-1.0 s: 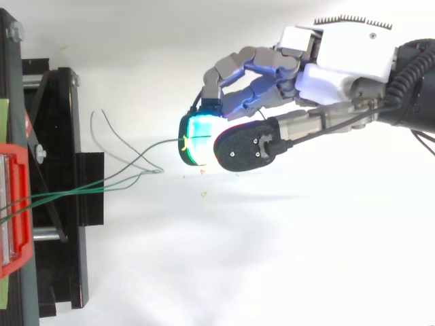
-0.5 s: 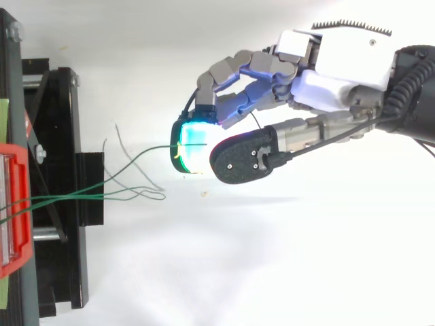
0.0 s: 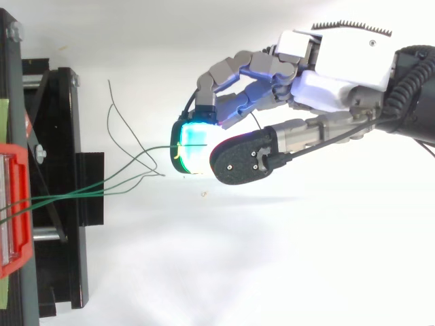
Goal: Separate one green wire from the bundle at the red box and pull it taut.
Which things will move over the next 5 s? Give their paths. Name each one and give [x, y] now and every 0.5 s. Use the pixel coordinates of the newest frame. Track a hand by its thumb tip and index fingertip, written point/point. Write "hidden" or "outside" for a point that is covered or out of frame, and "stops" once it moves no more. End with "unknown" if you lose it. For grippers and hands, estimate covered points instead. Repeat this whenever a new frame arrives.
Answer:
robot hand: [213, 164]/[194, 168] [213, 164]/[194, 168] [213, 164]/[194, 168] [216, 163]/[194, 169] [216, 159]/[195, 169] [213, 152]/[197, 169] [212, 149]/[198, 168] stops

